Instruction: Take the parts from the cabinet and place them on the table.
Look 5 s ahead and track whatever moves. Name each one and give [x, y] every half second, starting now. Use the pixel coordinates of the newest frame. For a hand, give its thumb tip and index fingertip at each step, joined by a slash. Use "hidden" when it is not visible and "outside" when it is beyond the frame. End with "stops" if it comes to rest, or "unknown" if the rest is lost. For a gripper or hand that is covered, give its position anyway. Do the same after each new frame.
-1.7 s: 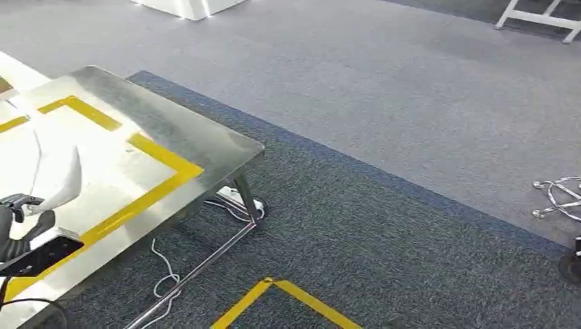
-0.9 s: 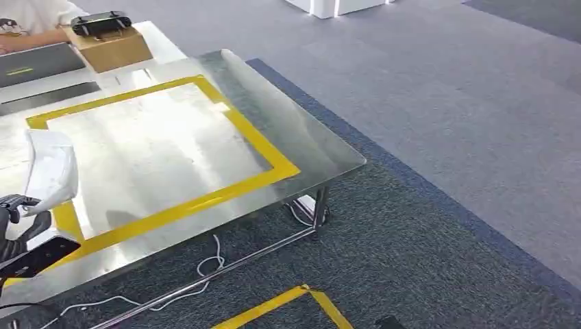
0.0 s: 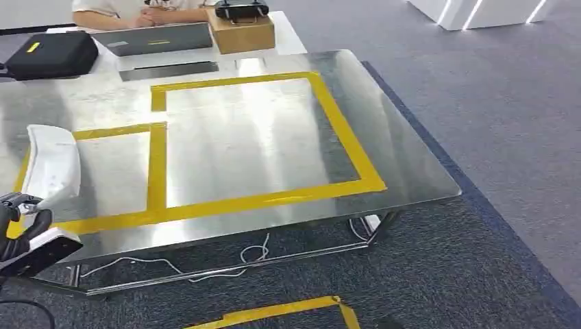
white curved plastic part: [52, 166] [59, 170] [78, 174] [121, 177] [144, 180] [158, 193] [162, 196] [166, 183] [172, 180] [181, 181] [192, 183]
left robot hand: [45, 211]/[41, 199] [52, 215]/[48, 204] [69, 219]/[67, 210] [103, 225]/[106, 215] [123, 228]/[128, 218] [133, 236]/[139, 227] [137, 239]/[142, 230] [141, 228]/[146, 219] [147, 224]/[152, 216] [157, 224]/[162, 215] [168, 224]/[173, 214]
human hand on the left: [146, 15]/[153, 22] [222, 12]/[229, 18] [295, 9]/[301, 16] [308, 9]/[314, 16] stops
human hand on the right: [145, 9]/[140, 13] [223, 6]/[217, 10] [297, 4]/[291, 8] [311, 4]/[304, 7] stops

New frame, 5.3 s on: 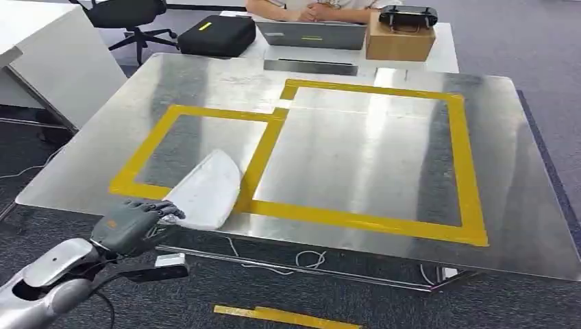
white curved plastic part: [204, 193] [207, 193] [210, 193] [210, 194] [208, 195] [208, 195] [208, 195] [208, 195] [204, 191] [201, 187] [208, 178]
left robot hand: [174, 229]/[184, 216] [183, 236]/[189, 207] [192, 243]/[194, 198] [184, 242]/[185, 190] [167, 238]/[169, 185] [160, 239]/[161, 186] stops

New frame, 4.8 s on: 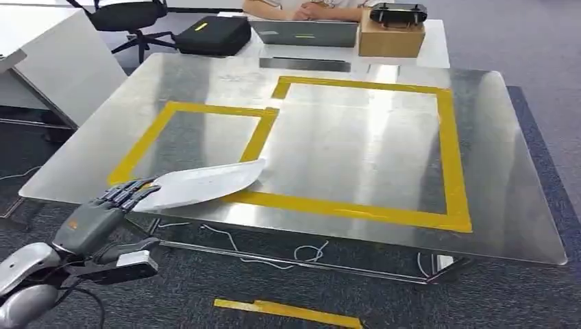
white curved plastic part: [199, 185] [221, 169] [211, 150] [227, 132] [231, 113] [241, 96] [240, 86] [254, 72] [260, 58] [262, 44] [259, 37]
left robot hand: [159, 240]/[161, 187] [157, 240]/[158, 188] [151, 262]/[150, 214] [150, 277]/[144, 238] outside outside outside outside outside outside outside
human hand on the left: [304, 8]/[310, 15] [318, 5]/[323, 12] [305, 1]/[310, 5] outside outside outside outside outside outside outside outside
human hand on the right: [307, 3]/[300, 6] [320, 1]/[313, 5] outside outside outside outside outside outside outside outside outside

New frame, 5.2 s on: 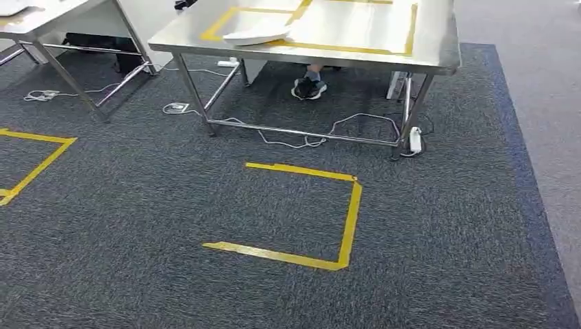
white curved plastic part: [256, 35] [271, 28] [268, 30] [281, 29] [319, 28] [379, 32] [449, 40] [521, 51] [563, 60] hidden hidden

